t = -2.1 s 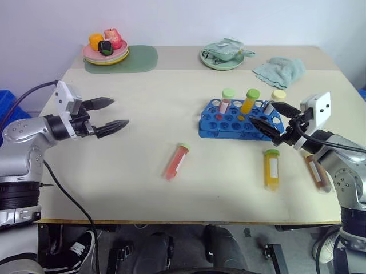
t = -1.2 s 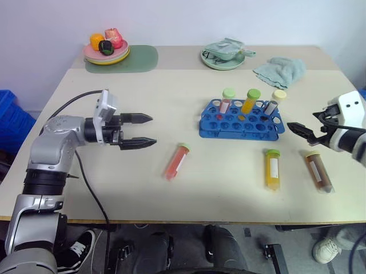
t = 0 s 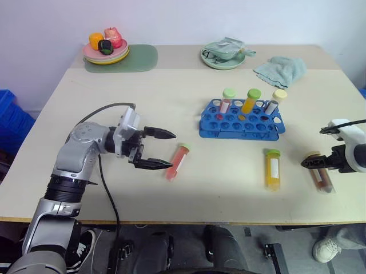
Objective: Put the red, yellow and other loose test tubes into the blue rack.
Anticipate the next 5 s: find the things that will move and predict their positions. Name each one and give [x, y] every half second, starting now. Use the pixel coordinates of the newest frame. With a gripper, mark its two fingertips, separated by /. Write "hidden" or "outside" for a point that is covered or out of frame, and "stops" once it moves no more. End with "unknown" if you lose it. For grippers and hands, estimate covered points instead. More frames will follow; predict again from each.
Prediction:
brown test tube with cream cap: [319, 172] [317, 173] [315, 173] [312, 173] [312, 173] [311, 173] [310, 168] [304, 142] [299, 117] [288, 104] [283, 107]
left gripper: [177, 137]/[173, 165] [177, 139]/[174, 168] [178, 140]/[175, 170] [179, 141]/[177, 171] [179, 141]/[177, 171] [179, 141]/[177, 171] [179, 138]/[177, 169] [176, 131]/[175, 160] [173, 124]/[173, 151] [172, 120]/[172, 146] [171, 119]/[171, 146]
right gripper: [301, 164]/[321, 160] [301, 165]/[321, 161] [301, 167]/[321, 163] [301, 168]/[320, 166] [303, 170]/[319, 166] [301, 171]/[317, 166] [299, 166]/[314, 162] [294, 140]/[310, 138] [289, 114]/[305, 115] [278, 101]/[296, 103] [274, 104]/[291, 105]

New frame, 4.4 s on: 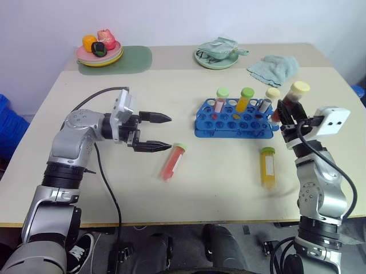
brown test tube with cream cap: [289, 104] [284, 106] [279, 109] [277, 113] [275, 117] [273, 120] stops
left gripper: [172, 120]/[172, 146] [171, 119]/[171, 146] [170, 119]/[170, 146] [169, 119]/[169, 146] [169, 118]/[170, 146] [169, 118]/[170, 146] [171, 120]/[172, 147] [170, 121]/[171, 147] [173, 124]/[173, 150] [173, 127]/[174, 154] [174, 131]/[175, 158]
right gripper: [279, 100]/[297, 103] [275, 103]/[292, 105] [271, 106]/[287, 106] [268, 108]/[287, 107] [264, 109]/[288, 106] [260, 111]/[289, 106] [293, 81]/[325, 79] [287, 98]/[315, 91] [266, 158]/[292, 155] [265, 156]/[290, 155] [258, 155]/[283, 151]

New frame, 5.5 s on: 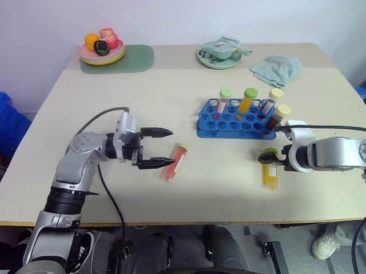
yellow test tube with green cap: [271, 169] [272, 169] [275, 169] [273, 170] [254, 134] [260, 99] [257, 105] [251, 109] stops
left gripper: [173, 133]/[176, 160] [173, 134]/[176, 162] [173, 134]/[176, 161] [173, 133]/[176, 161] [172, 126]/[174, 153] [170, 118]/[172, 144] [167, 114]/[170, 140] stops
right gripper: [258, 159]/[281, 154] [263, 160]/[278, 156] [265, 162]/[279, 157] [262, 163]/[277, 158] [246, 127]/[262, 122] [255, 88]/[272, 90] [252, 95]/[268, 96] [247, 99]/[263, 100] [248, 100]/[264, 100] [248, 101]/[264, 102] [246, 102]/[262, 103]

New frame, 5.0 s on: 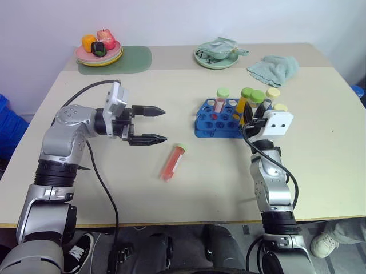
yellow test tube with green cap: [250, 111] [248, 120] [248, 120] [249, 120] [249, 120] [250, 120] stops
left gripper: [166, 112]/[168, 138] [166, 113]/[168, 139] [168, 114]/[169, 139] [166, 115]/[171, 139] [164, 117]/[172, 139] [162, 120]/[174, 138] [172, 126]/[184, 142] [182, 133]/[194, 146] [170, 142]/[187, 154] [167, 150]/[186, 162] [170, 154]/[187, 166]
right gripper: [246, 102]/[262, 103] [238, 103]/[267, 101] [253, 87]/[284, 86] [255, 99]/[281, 89] [259, 115]/[277, 95] [261, 128]/[273, 100] [256, 134]/[267, 107] [250, 140]/[261, 113] [250, 139]/[261, 113] [252, 153]/[261, 126] [257, 175]/[260, 145]

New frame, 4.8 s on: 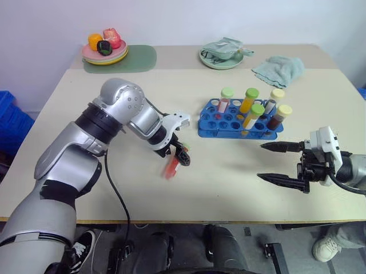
red test tube with light green cap: [177, 162] [177, 162] [179, 162] [157, 157] [147, 155] [146, 155] [147, 155] [159, 134] [171, 113] [182, 95] [193, 92]
left gripper: [169, 152]/[189, 165] [173, 156]/[185, 167] [176, 158]/[184, 164] [154, 152]/[162, 159] [145, 151]/[152, 157] [137, 148]/[156, 159] [144, 146]/[157, 155] [156, 125]/[169, 132] [169, 104]/[181, 110] [178, 85]/[191, 90] [189, 82]/[203, 87]
right gripper: [257, 175]/[260, 146] [257, 175]/[261, 144] [256, 174]/[261, 143] [255, 171]/[260, 141] [254, 168]/[260, 138] [254, 168]/[260, 138] [253, 167]/[260, 138] [261, 160]/[270, 133] [268, 154]/[280, 128] [271, 149]/[286, 125] [272, 147]/[290, 125]

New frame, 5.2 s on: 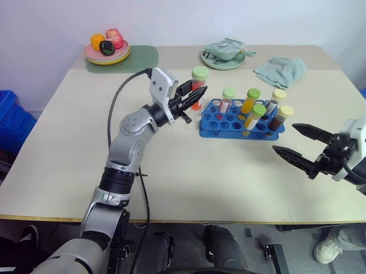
red test tube with light green cap: [198, 91] [200, 91] [201, 92] [213, 98] [229, 106] [237, 110] [235, 111] [232, 110] [232, 110] [236, 110] [239, 110]
left gripper: [193, 81]/[208, 86] [196, 81]/[210, 86] [197, 82]/[212, 88] [210, 86]/[223, 93] [228, 96]/[240, 106] [236, 100]/[246, 109] [234, 101]/[245, 109] [231, 101]/[242, 108] [231, 101]/[243, 108] [234, 101]/[246, 108] [237, 102]/[249, 108]
right gripper: [272, 147]/[292, 125] [273, 143]/[293, 122] [273, 143]/[293, 120] [274, 142]/[294, 121] [274, 144]/[295, 124] [277, 147]/[298, 127] [278, 149]/[299, 129] [279, 149]/[300, 129] [279, 149]/[301, 129] stops

